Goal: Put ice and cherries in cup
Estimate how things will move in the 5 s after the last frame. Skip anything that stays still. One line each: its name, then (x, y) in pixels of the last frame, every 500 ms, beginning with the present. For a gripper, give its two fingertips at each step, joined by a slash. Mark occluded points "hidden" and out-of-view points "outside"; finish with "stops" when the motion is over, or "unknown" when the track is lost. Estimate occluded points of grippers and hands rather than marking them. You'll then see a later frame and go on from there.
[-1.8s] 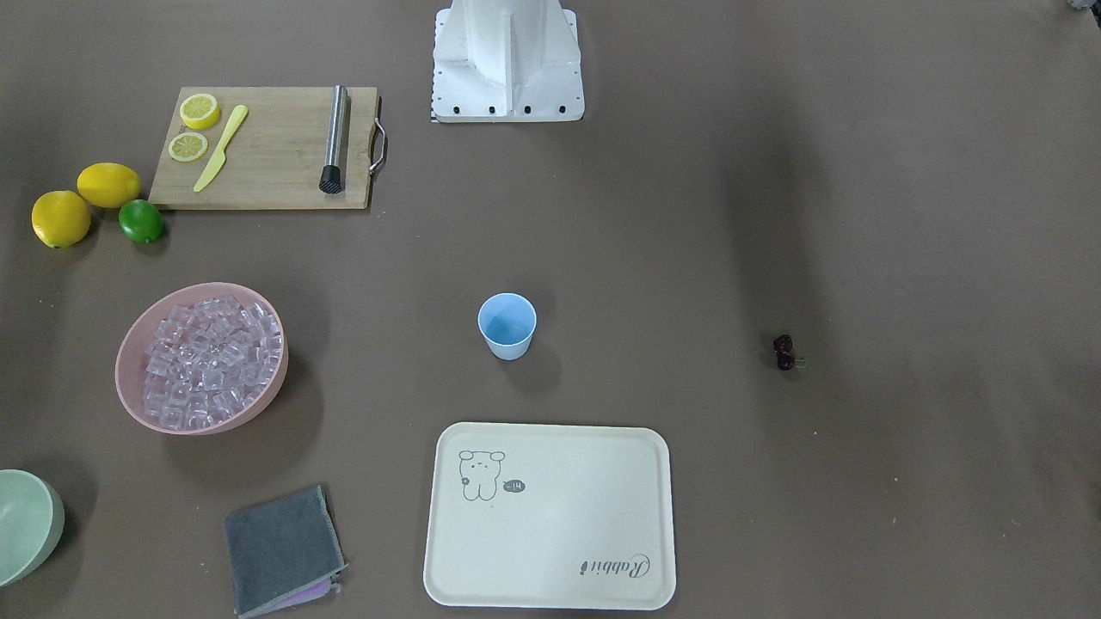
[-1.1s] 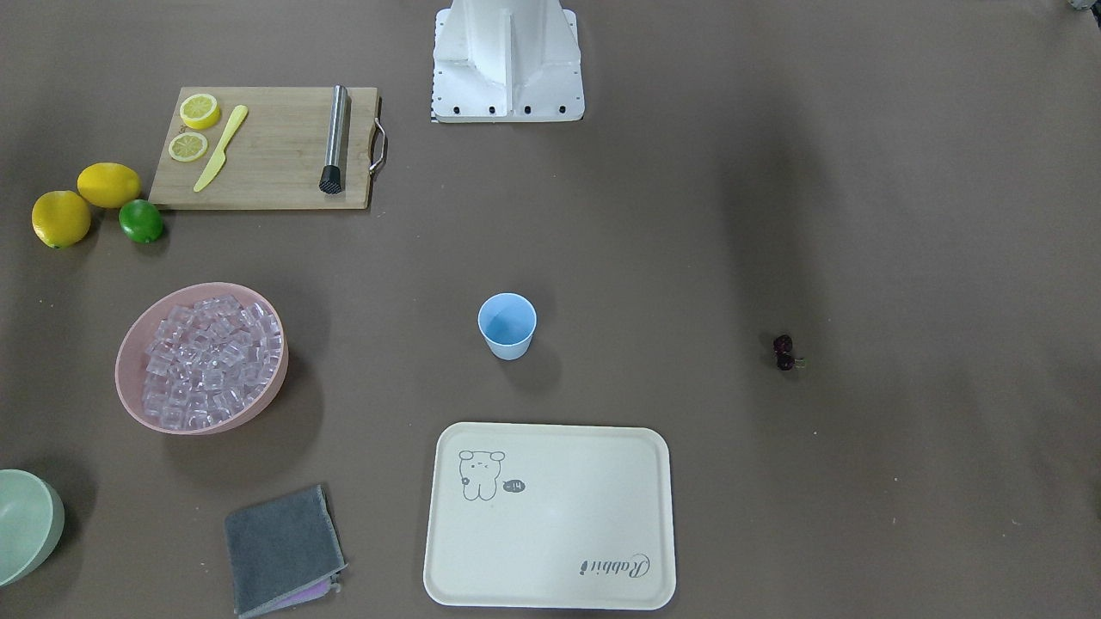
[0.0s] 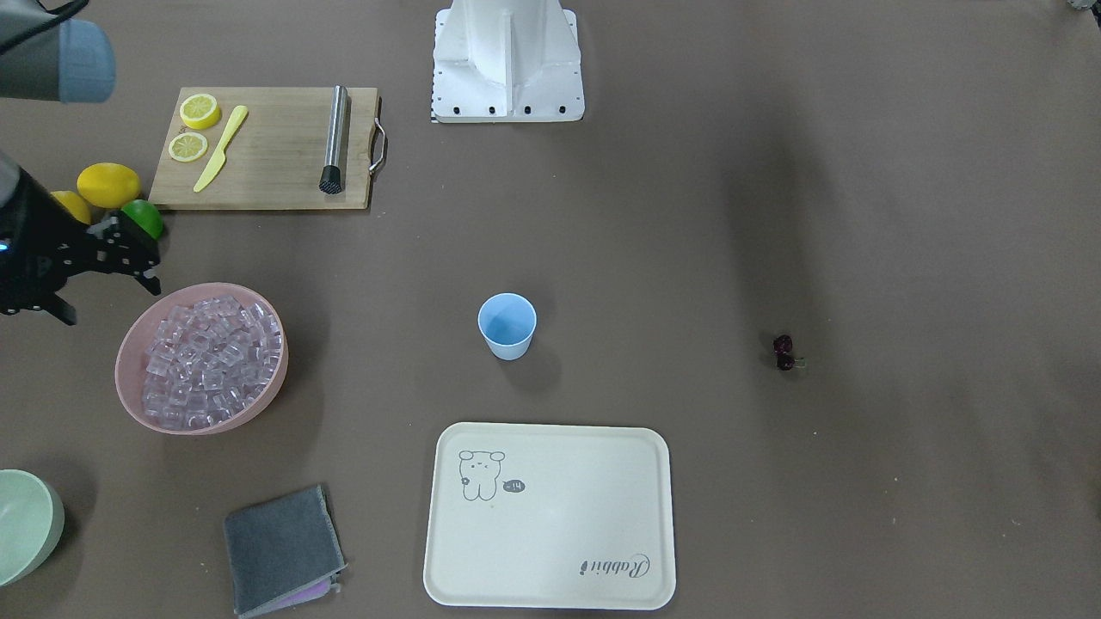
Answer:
clear ice cube: (213, 365) (213, 365) (213, 365) (213, 367) (213, 370) (213, 373) (212, 371) (256, 357) (353, 329) (450, 301) (502, 292)
robot's right gripper: (158, 294)/(80, 321) (222, 353)/(156, 385) (237, 361)/(171, 390) (241, 363)/(176, 389) (250, 368)/(187, 392) (245, 372)/(194, 392) (234, 379)/(210, 388) (228, 371)/(204, 381) (312, 336)/(287, 344) (501, 280)/(478, 286) (514, 297)/(492, 301)

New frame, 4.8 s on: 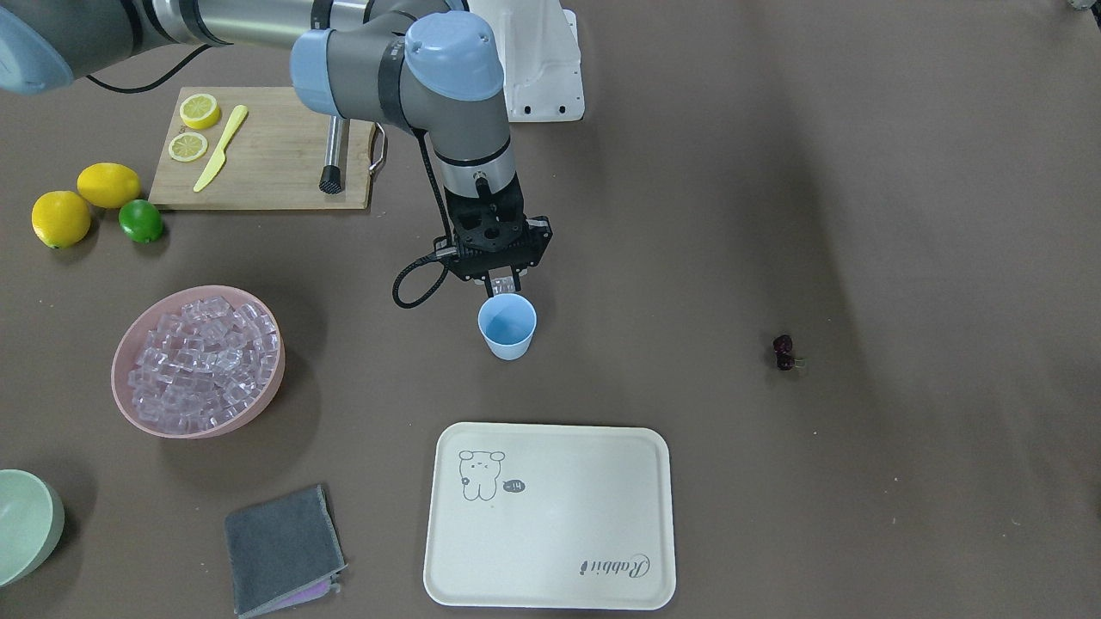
clear ice cube: (502, 285) (502, 301) (502, 316) (502, 332) stops
clear ice cube: (212, 370) (212, 370) (212, 370) (212, 370) (212, 370) (212, 370) (212, 370) (212, 370) (212, 370) (214, 371) (282, 354)
robot's right gripper: (517, 289)/(494, 295) (516, 304)/(494, 309) (526, 315)/(490, 323) (472, 321)/(403, 340) (300, 313)/(230, 345) (276, 317)/(208, 349) (252, 336)/(184, 368) (248, 354)/(183, 386) (247, 360)/(190, 388) (235, 370)/(210, 383) (233, 366)/(209, 378)

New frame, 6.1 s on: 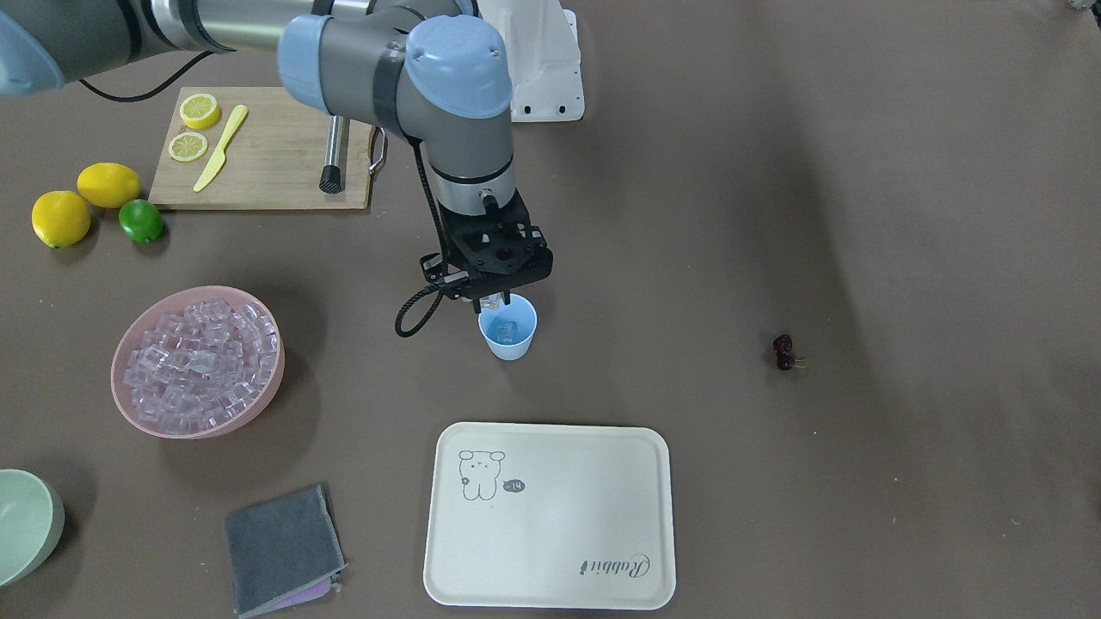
clear ice cube: (492, 301) (498, 311) (503, 320) (509, 330) stops
robot's right gripper: (502, 302)/(478, 310) (524, 326)/(501, 333) (529, 327)/(497, 337) (444, 334)/(371, 360) (282, 345)/(209, 378) (244, 342)/(176, 376) (211, 349)/(141, 384) (195, 353)/(123, 387) (195, 354)/(134, 384) (190, 358)/(145, 381) (180, 343)/(134, 366)

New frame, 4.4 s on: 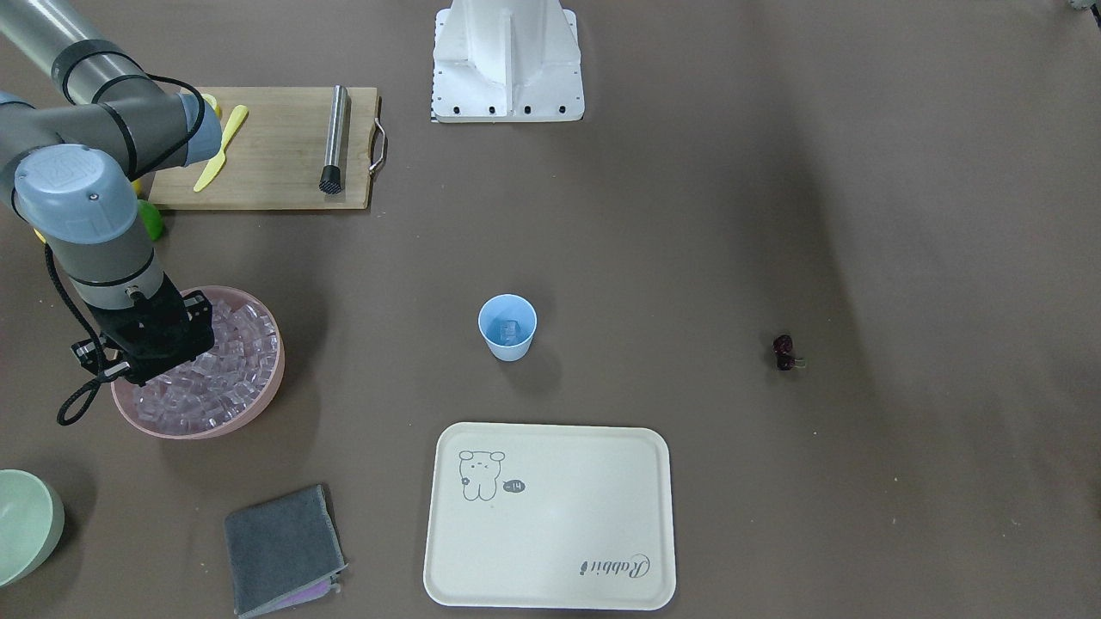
clear ice cube: hidden (179, 358) (179, 358) (179, 358) hidden hidden hidden hidden hidden (489, 277) (499, 293)
robot's right gripper: (190, 359)/(144, 381) (185, 348)/(140, 371) (181, 340)/(135, 363) (190, 340)/(145, 365) (186, 342)/(140, 367) (182, 347)/(142, 368) (169, 355)/(149, 365) (169, 363)/(147, 374) (337, 331)/(316, 339) (496, 283)/(477, 289) (525, 290)/(507, 297)

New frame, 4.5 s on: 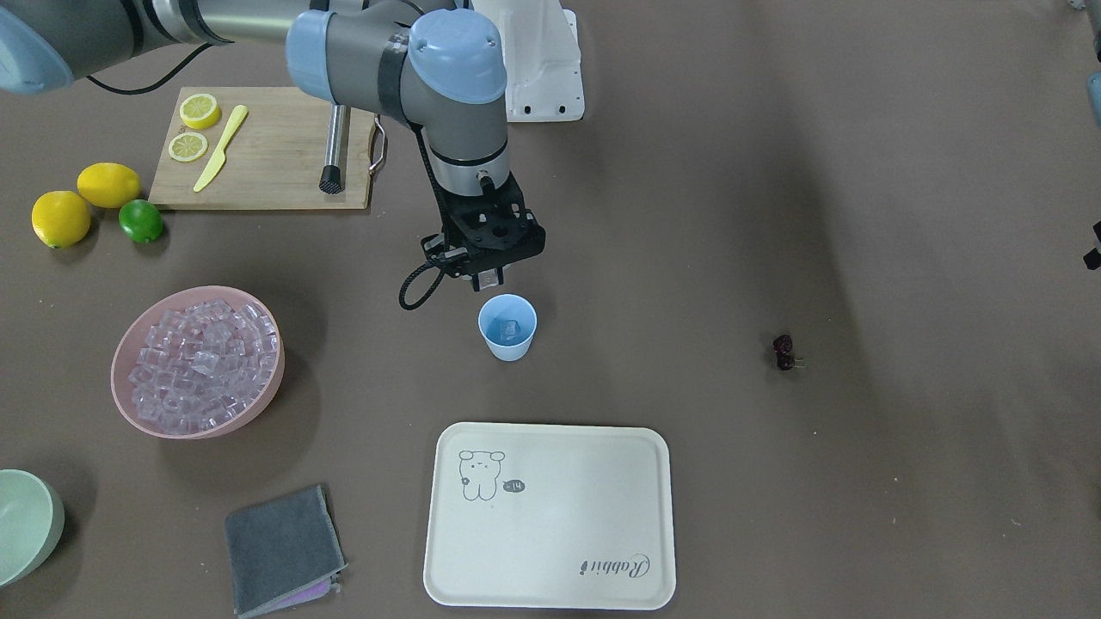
clear ice cube: (489, 277) (499, 293) (510, 308) (517, 322) (512, 328) stops
robot's left gripper: outside/(1085, 262) outside/(1085, 260) outside/(1084, 261) outside/(1084, 261) outside/(1084, 264) outside/(1086, 267) outside/(1091, 283) outside/(1088, 279) outside/(1089, 274) outside/(1088, 274) outside/(1057, 285)
robot's right gripper: (496, 283)/(477, 289) (525, 290)/(507, 297) (519, 308)/(501, 314) (529, 325)/(511, 331) (522, 331)/(503, 338) (519, 328)/(459, 348) (281, 325)/(192, 363) outside outside outside outside

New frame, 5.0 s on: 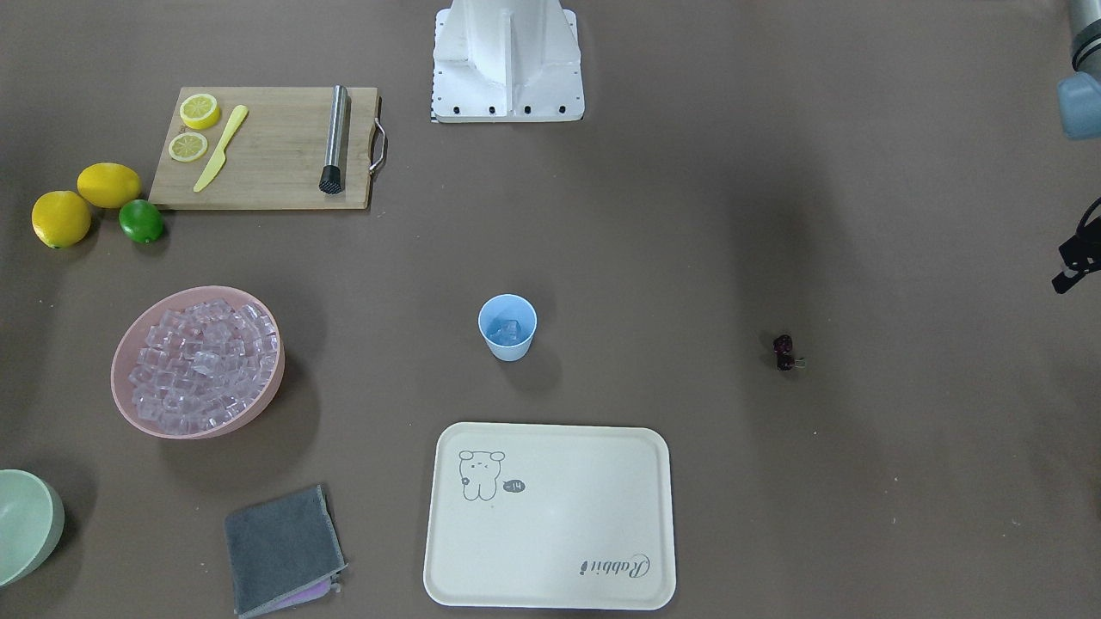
dark red cherries: (784, 352) (784, 352) (784, 352) (784, 352) (784, 352) (784, 352) hidden hidden hidden (731, 366) (680, 350)
robot's left gripper: outside/(1053, 289) (1003, 361)/(928, 343) (832, 358)/(767, 339) (815, 365)/(752, 350) (798, 361)/(739, 351) (804, 365)/(746, 356) (800, 365)/(749, 358) (791, 364)/(751, 358) (777, 364)/(764, 362) (766, 372)/(755, 370) (656, 344)/(643, 341)

